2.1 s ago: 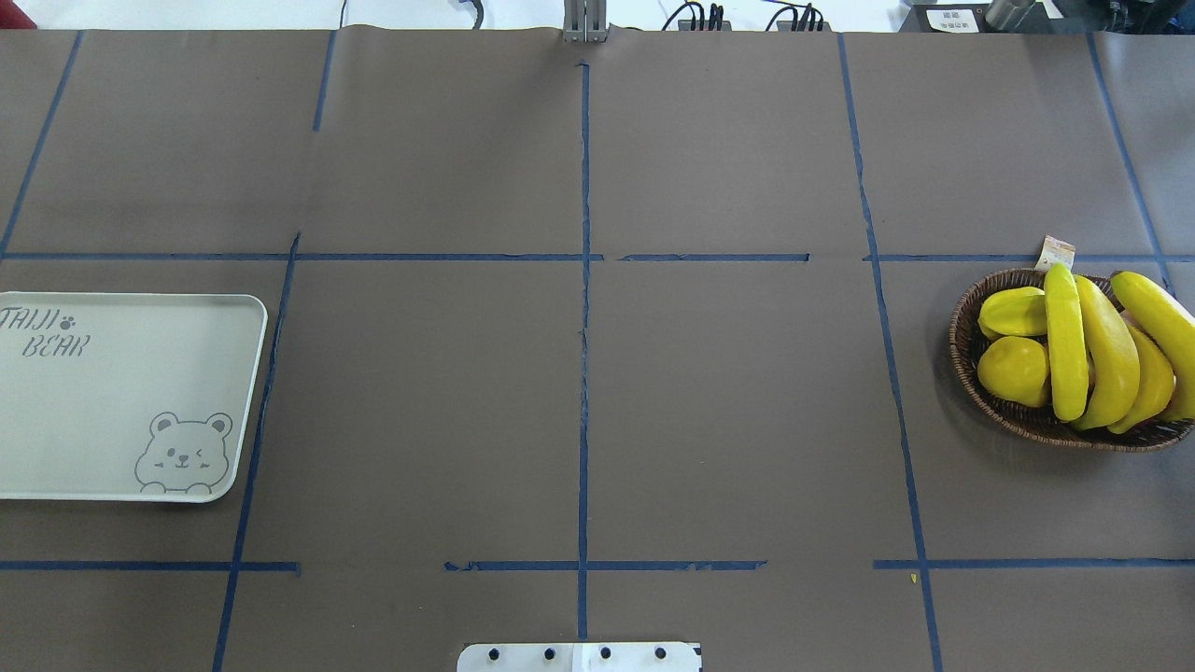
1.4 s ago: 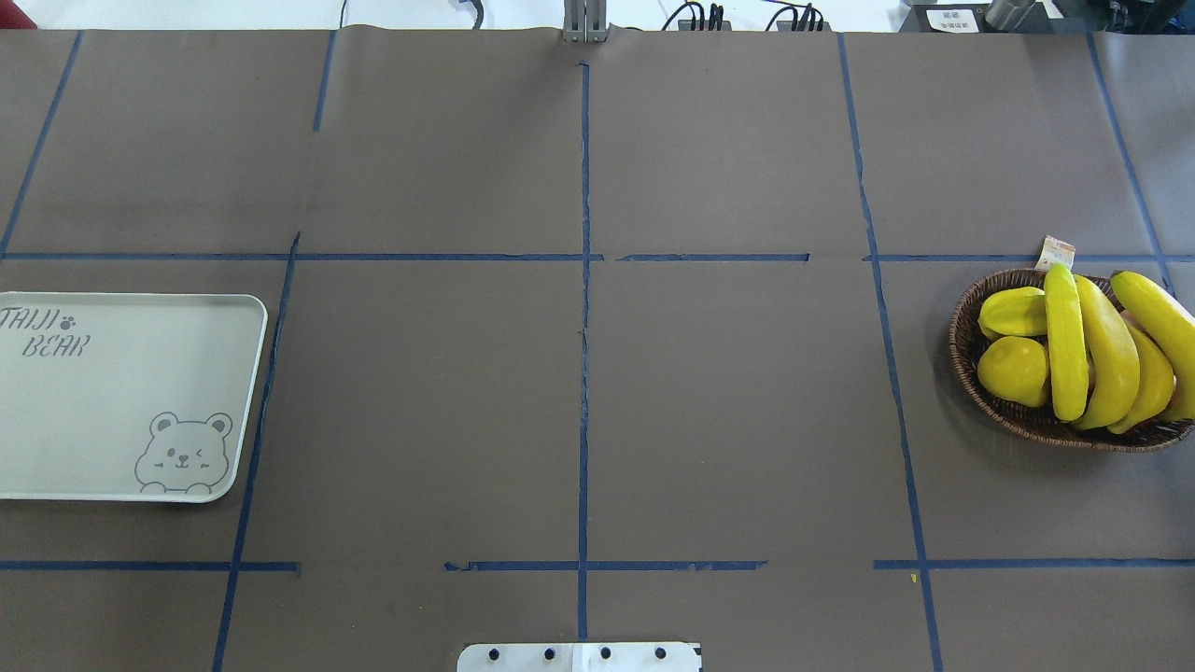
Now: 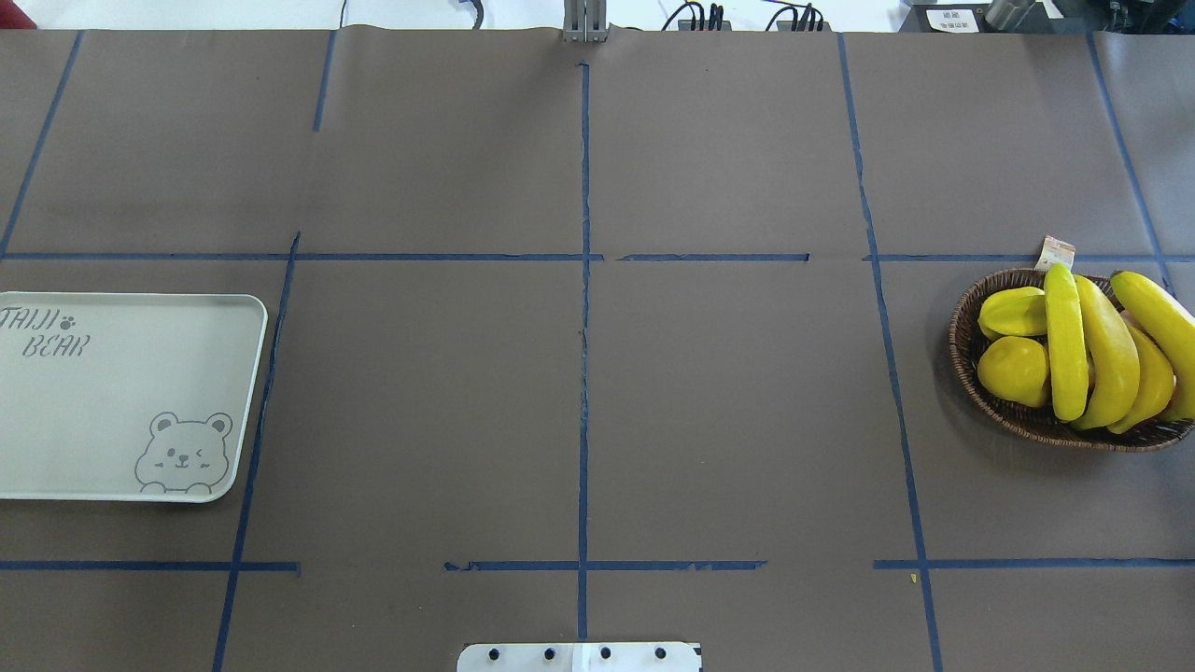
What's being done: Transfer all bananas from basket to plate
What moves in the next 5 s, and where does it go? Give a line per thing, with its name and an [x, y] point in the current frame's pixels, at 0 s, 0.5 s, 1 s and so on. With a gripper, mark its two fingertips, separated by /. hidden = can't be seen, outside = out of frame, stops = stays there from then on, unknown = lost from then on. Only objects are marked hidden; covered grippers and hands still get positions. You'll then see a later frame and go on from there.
robot's right gripper: outside outside outside outside outside outside [1178, 362]/outside [1169, 367]/outside [1170, 365]/outside outside outside

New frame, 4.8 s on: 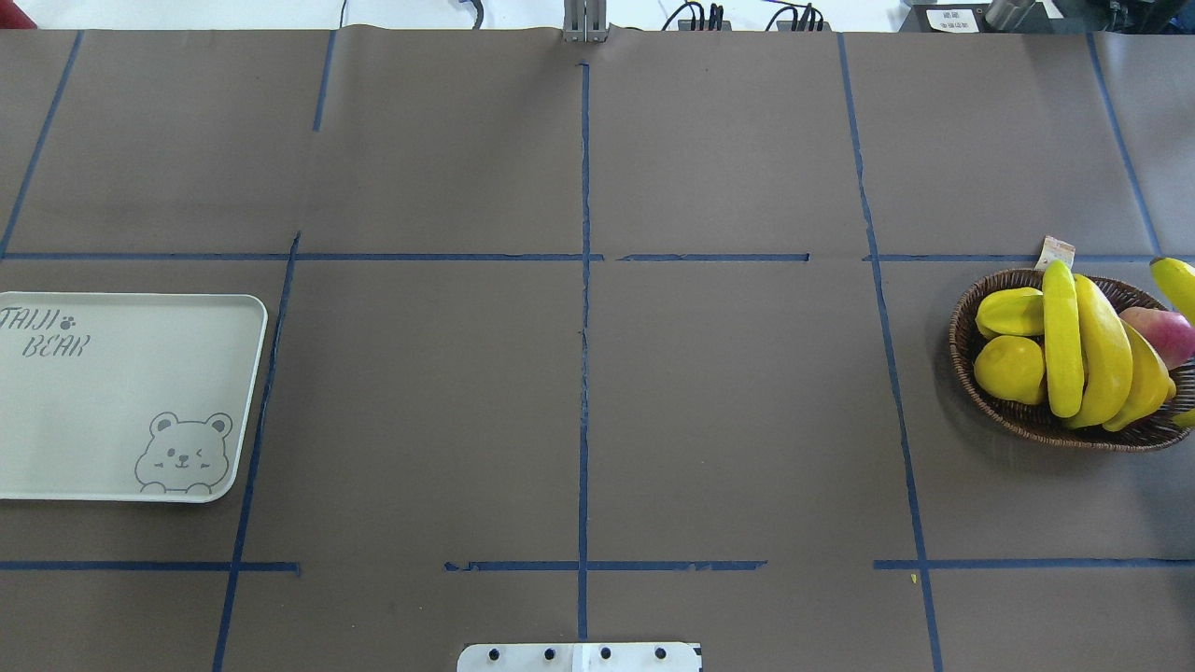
thick yellow banana: [1186, 323] [1142, 321] [969, 298] [796, 276] [685, 286] [612, 318] [561, 336] [551, 336] [544, 336] stops
robot's left gripper: outside outside outside outside [62, 196]/[116, 179] [278, 201]/[332, 167] [434, 211]/[482, 154] [513, 276]/[564, 222] [533, 308]/[582, 261] [553, 311]/[577, 289] [553, 312]/[577, 291]
robot's right gripper: outside [1161, 344]/[1180, 339] [1022, 291]/[1043, 289] [775, 278]/[805, 279] [636, 325]/[670, 328] [556, 367]/[593, 368] [543, 369]/[579, 371] [527, 365]/[564, 366] [526, 363]/[563, 365] [525, 362]/[562, 364] [509, 358]/[585, 362]

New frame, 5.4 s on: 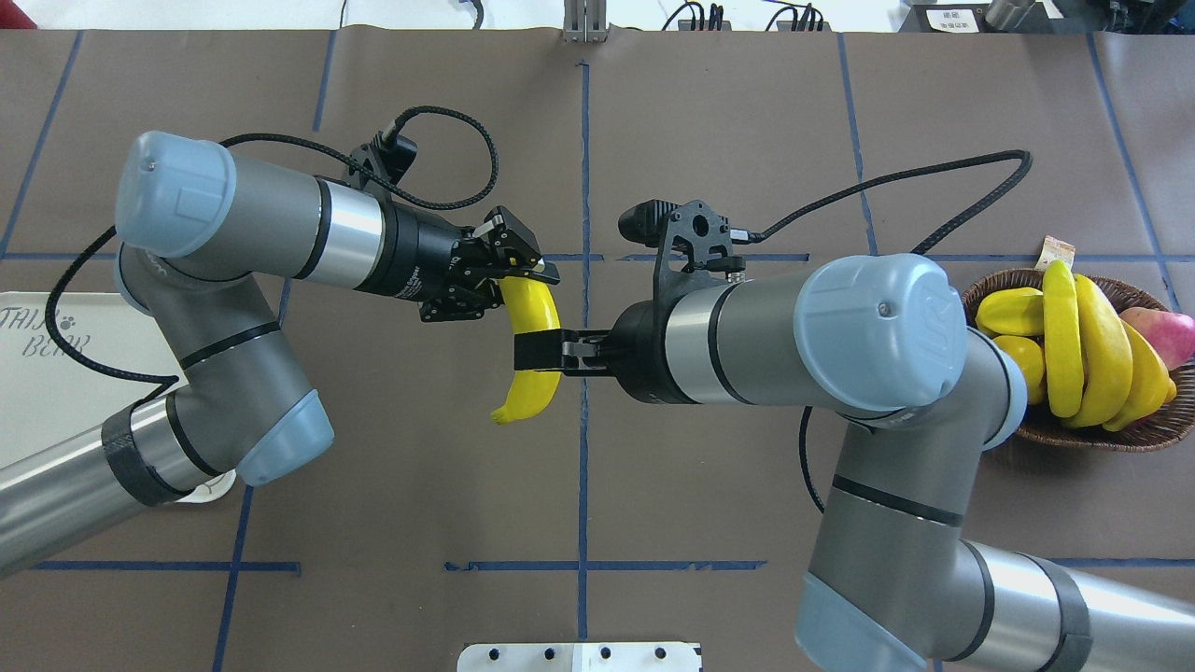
thick yellow banana: [532, 336] [395, 308] [209, 326] [74, 354] [39, 368] [25, 369] stops
robot's left gripper: [532, 299]/[555, 277] [405, 268]/[429, 251] [213, 302]/[243, 294] [80, 326]/[114, 320] [41, 344]/[76, 338] [15, 348]/[50, 343] outside/[48, 344] outside/[65, 321] outside/[66, 289] [5, 297]/[95, 283] [12, 295]/[102, 281]
robot's right gripper: [523, 356]/[605, 360] [587, 342]/[672, 351] [635, 334]/[721, 346] [649, 331]/[734, 343] [650, 330]/[735, 342] [649, 329]/[734, 341] [649, 327]/[734, 340] [668, 313]/[753, 327] [778, 304]/[861, 310] [901, 311]/[986, 307] [918, 287]/[1010, 285]

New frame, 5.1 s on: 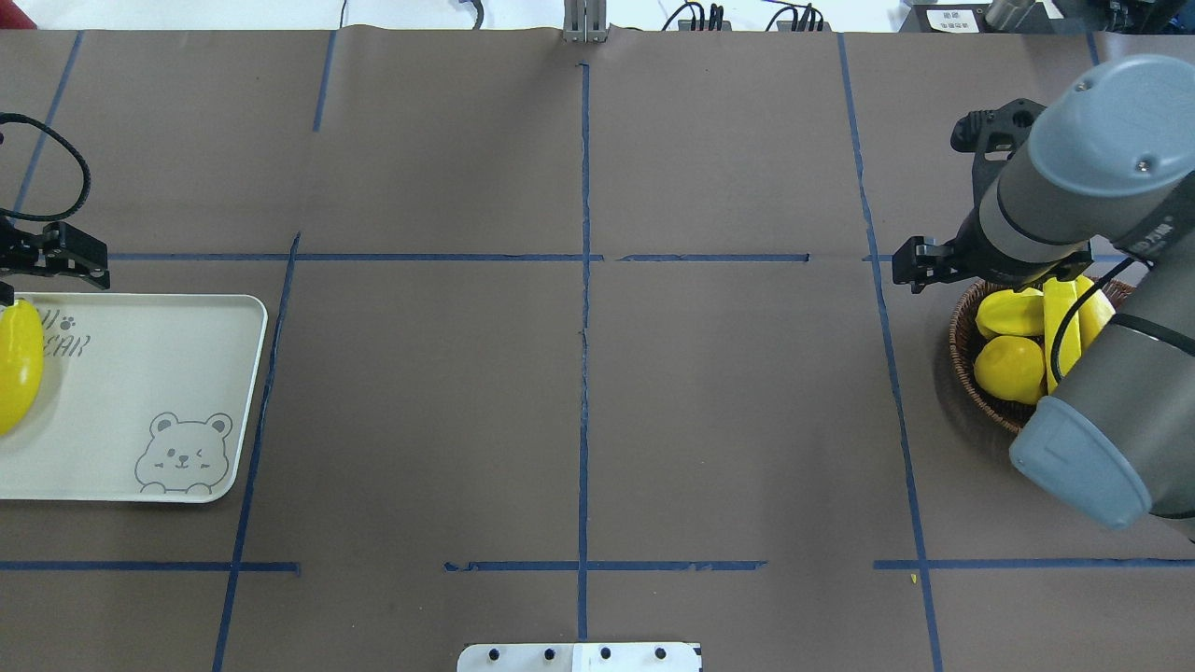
slender yellow banana: [1062, 338] [1062, 338] [1062, 338] [1062, 338] [1062, 338] [1062, 338] [1062, 338] [1062, 338] [1062, 338] [1068, 334] [1097, 313]
robot's left gripper: [13, 295]/[102, 281] [18, 290]/[107, 276] [24, 286]/[112, 271] [25, 285]/[113, 271] [27, 284]/[115, 270] [28, 282]/[117, 269] stops
robot's right gripper: [918, 286]/[1010, 284] [964, 312]/[1056, 305] [982, 320]/[1070, 312] [992, 328]/[1073, 321] [1001, 331]/[1077, 325] [1015, 332]/[1088, 325] [1021, 330]/[1091, 324] [1025, 330]/[1093, 324] [1029, 331]/[1091, 326] [1047, 325]/[1082, 322] [1075, 295]/[1112, 293]

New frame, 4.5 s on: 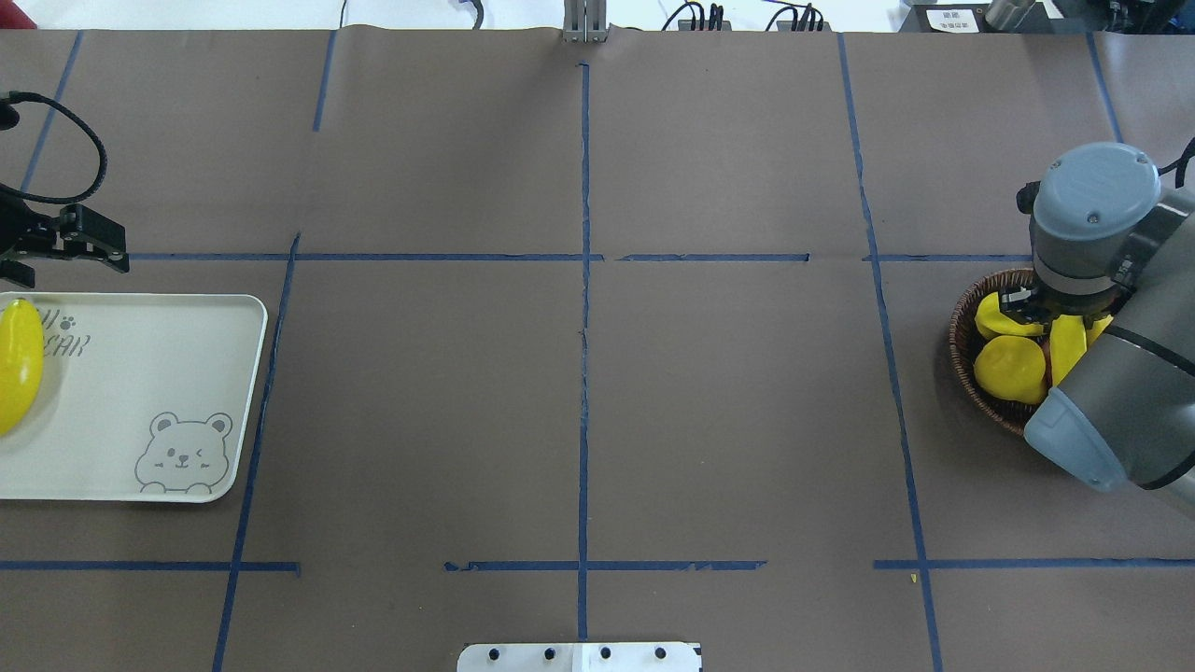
slender yellow banana: [1068, 334] [1098, 313] [1074, 292] [1023, 272] [890, 257] [718, 313] [615, 351] [578, 354] [568, 353] [554, 356] [547, 357]
robot's left gripper: [34, 277]/[122, 264] [36, 278]/[123, 264] [38, 281]/[125, 267] [44, 276]/[131, 262] [93, 247]/[177, 233] [209, 229]/[283, 199] [308, 241]/[364, 196] [431, 293]/[490, 249] [481, 320]/[544, 280] [506, 335]/[572, 297] [519, 344]/[581, 309]
robot's right gripper: [1047, 324]/[1083, 321] [1076, 295]/[1113, 292] [1084, 283]/[1122, 281] [1006, 244]/[1043, 243] [878, 231]/[914, 228] [700, 302]/[733, 304] [599, 351]/[631, 352] [559, 346]/[592, 346] [555, 346]/[589, 347] [535, 343]/[570, 344] [532, 348]/[566, 349]

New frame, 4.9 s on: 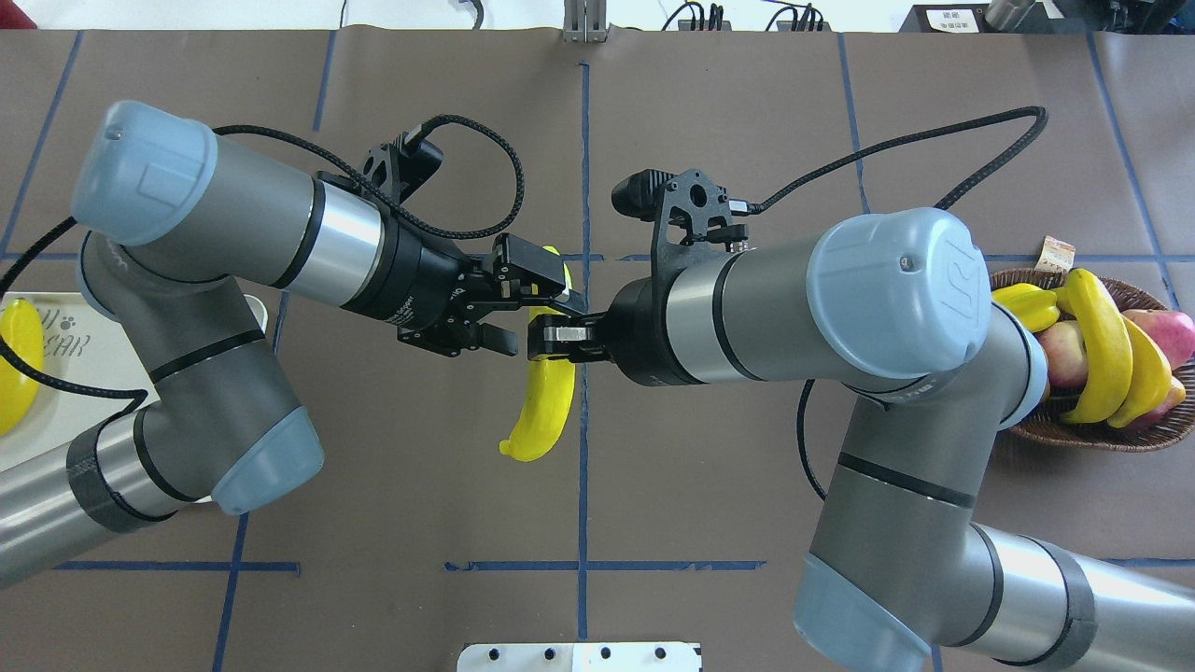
slender yellow banana: [547, 357] [547, 359] [547, 362] [545, 366] [532, 359] [479, 345] [346, 351] [214, 357] [113, 365] [78, 371] [60, 374]
robot's left gripper: [517, 344]/[581, 308] [528, 341]/[584, 309] [546, 333]/[582, 313] [552, 331]/[579, 316] [546, 329]/[573, 314] [496, 300]/[522, 285] [383, 261]/[409, 247] [209, 297]/[240, 290] [107, 335]/[140, 327] [75, 337]/[108, 330] [52, 342]/[86, 334]
robot's right gripper: [532, 347]/[566, 348] [530, 350]/[565, 351] [530, 351]/[565, 351] [525, 353]/[565, 353] [507, 355]/[594, 356] [527, 367]/[613, 367] [579, 363]/[661, 364] [605, 348]/[685, 351] [619, 339]/[698, 344] stops

